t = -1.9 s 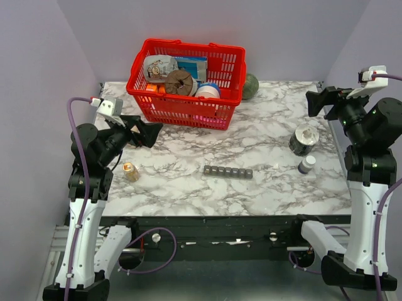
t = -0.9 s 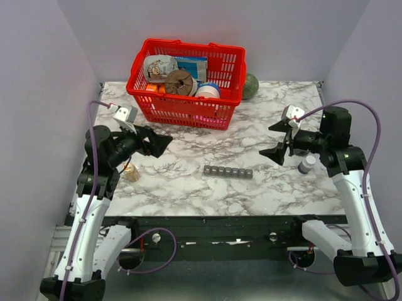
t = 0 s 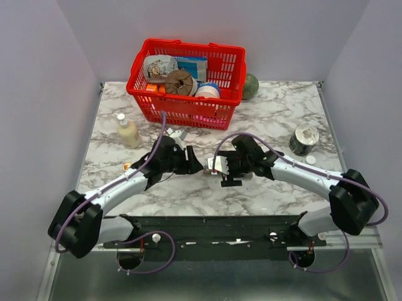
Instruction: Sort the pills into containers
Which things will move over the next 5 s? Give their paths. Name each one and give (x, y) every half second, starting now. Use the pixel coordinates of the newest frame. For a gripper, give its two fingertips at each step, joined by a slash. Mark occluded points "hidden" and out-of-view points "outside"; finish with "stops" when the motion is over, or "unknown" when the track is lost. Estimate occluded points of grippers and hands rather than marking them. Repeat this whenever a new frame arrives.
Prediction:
robot's left gripper: (194, 167)/(203, 167) (199, 169)/(205, 168) (202, 170)/(207, 170) (203, 171)/(208, 170) (202, 171)/(208, 170) (202, 173)/(209, 172) (206, 173)/(209, 172) stops
robot's right gripper: (224, 182)/(222, 162) (222, 182)/(220, 166) (220, 179)/(219, 168) (220, 178)/(219, 168) (220, 180)/(220, 168) (221, 179)/(220, 168) (222, 178)/(222, 169) (223, 176)/(224, 168) (223, 173)/(225, 163) (225, 168)/(228, 154) (224, 177)/(225, 161)

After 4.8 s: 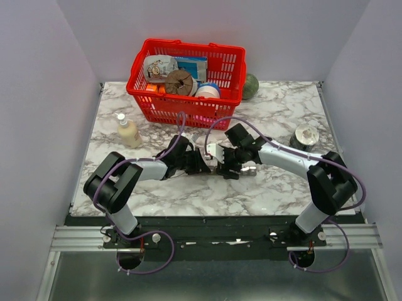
robot's left gripper: (208, 171)/(210, 171) (208, 171)/(210, 171) (210, 170)/(211, 170) (210, 170)/(211, 170) (210, 170)/(211, 170) (208, 171)/(211, 171) (198, 165)/(210, 164) (181, 146)/(197, 150) (164, 136)/(183, 145) (166, 144)/(185, 154) (169, 145)/(186, 155)
robot's right gripper: (225, 177)/(225, 162) (224, 176)/(224, 160) (224, 169)/(225, 155) (226, 162)/(228, 149) (225, 160)/(228, 147) (224, 163)/(228, 147) (231, 166)/(234, 147) (250, 164)/(257, 142) (282, 157)/(300, 142) (304, 162)/(324, 159) (304, 162)/(320, 159)

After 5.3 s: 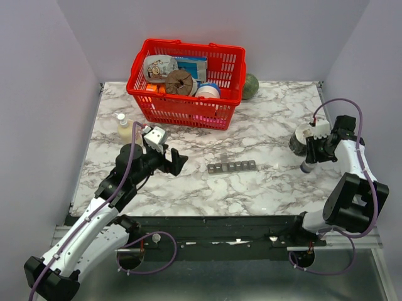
white pill bottle with blue label: (308, 164) (292, 161) (236, 171) (231, 165) (228, 168) (222, 168) (215, 167) (215, 171) (215, 184) (215, 174) (217, 172)
white bottle cap: (312, 159) (298, 157) (243, 164) (238, 160) (237, 163) (230, 162) (224, 162) (224, 166) (224, 180) (223, 169) (225, 166)
robot's left gripper: (170, 146)/(188, 157) (189, 157)/(202, 173) (222, 167)/(229, 189) (231, 160)/(237, 171) (230, 172)/(232, 185) (216, 166)/(220, 178) (216, 163)/(222, 174) (218, 169)/(222, 181) (217, 180)/(218, 193) (217, 170)/(222, 181) (217, 164)/(224, 176)
robot's right gripper: (308, 161)/(316, 159) (293, 158)/(299, 154) (241, 166)/(243, 160) (235, 161)/(236, 155) (235, 177)/(232, 167) (230, 181)/(226, 158) (219, 166)/(225, 156) (225, 175)/(224, 166) (228, 194)/(217, 172) (224, 171)/(229, 159) (222, 163)/(224, 161)

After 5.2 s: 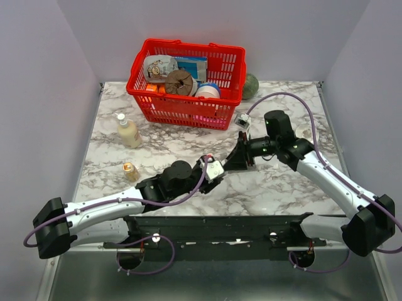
white pill bottle with blue label: (218, 171) (217, 191) (215, 184) (212, 178) (211, 176) (210, 181) (209, 184) (207, 185) (205, 182) stops
white bottle cap: (226, 165) (225, 187) (223, 180) (220, 173) (219, 171) (219, 176) (217, 179) (216, 180) (214, 177) stops
robot's left gripper: (218, 166)/(224, 178) (220, 189)/(221, 201) (218, 180)/(221, 193) (215, 173)/(219, 185) (214, 172)/(219, 184) (213, 178)/(216, 191) (210, 182)/(212, 195) (210, 183)/(212, 196) (207, 177)/(211, 189) stops
robot's right gripper: (223, 167)/(224, 163) (226, 192)/(221, 183) (226, 188)/(220, 167) (220, 175)/(220, 161) (217, 172)/(218, 165) (219, 181)/(216, 172) (216, 185)/(211, 176) (218, 192)/(207, 170) (213, 178)/(213, 158) (210, 178)/(211, 162) (209, 175)/(209, 170)

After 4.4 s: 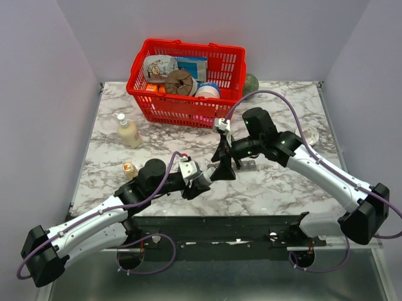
white pill bottle with blue label: (203, 179) (204, 182) (205, 184) (203, 184) (200, 178) (200, 175) (201, 181) (200, 189) (198, 187) (202, 184) (208, 181)
white bottle cap: (212, 174) (213, 176) (213, 178) (211, 178) (207, 170) (206, 168) (207, 173) (211, 177) (215, 169) hidden (256, 181)
robot's left gripper: (207, 176)/(211, 188) (206, 175)/(210, 187) (208, 182)/(209, 195) (207, 182)/(209, 196) (204, 174)/(208, 186) (204, 170)/(209, 182) (206, 175)/(209, 187) (206, 185)/(207, 199) (202, 183)/(204, 196) (205, 182)/(208, 193) (211, 178)/(214, 189)
robot's right gripper: (210, 178)/(212, 161) (209, 174)/(209, 169) (212, 185)/(207, 176) (216, 193)/(203, 175) (209, 173)/(208, 152) (203, 172)/(206, 159) (205, 177)/(203, 168) (207, 190)/(201, 181) (217, 173)/(214, 164) (252, 181)/(255, 176) (250, 185)/(257, 170)

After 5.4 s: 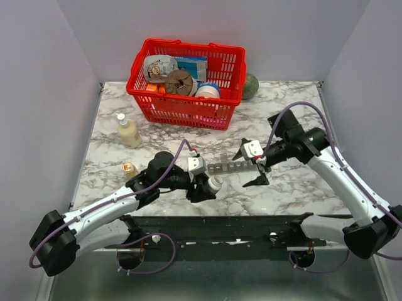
white pill bottle with blue label: (210, 186) (213, 186) (213, 185) (211, 182) (210, 181) (203, 172) (171, 109) (174, 108) (158, 91) (173, 108) (180, 122)
robot's left gripper: (215, 185)/(217, 196) (218, 185)/(218, 196) (219, 183)/(220, 194) (214, 181)/(216, 192) (213, 180)/(216, 191) (208, 173)/(211, 185) (166, 90)/(175, 102) (185, 102)/(183, 114) (163, 78)/(160, 84) (180, 100)/(190, 116) (182, 116)/(190, 129)
robot's right gripper: (242, 185)/(232, 160) (229, 195)/(214, 173) (220, 193)/(210, 177) (214, 187)/(207, 175) (213, 187)/(207, 174) (224, 169)/(217, 143) (245, 155)/(250, 134) (245, 150)/(251, 130) stops

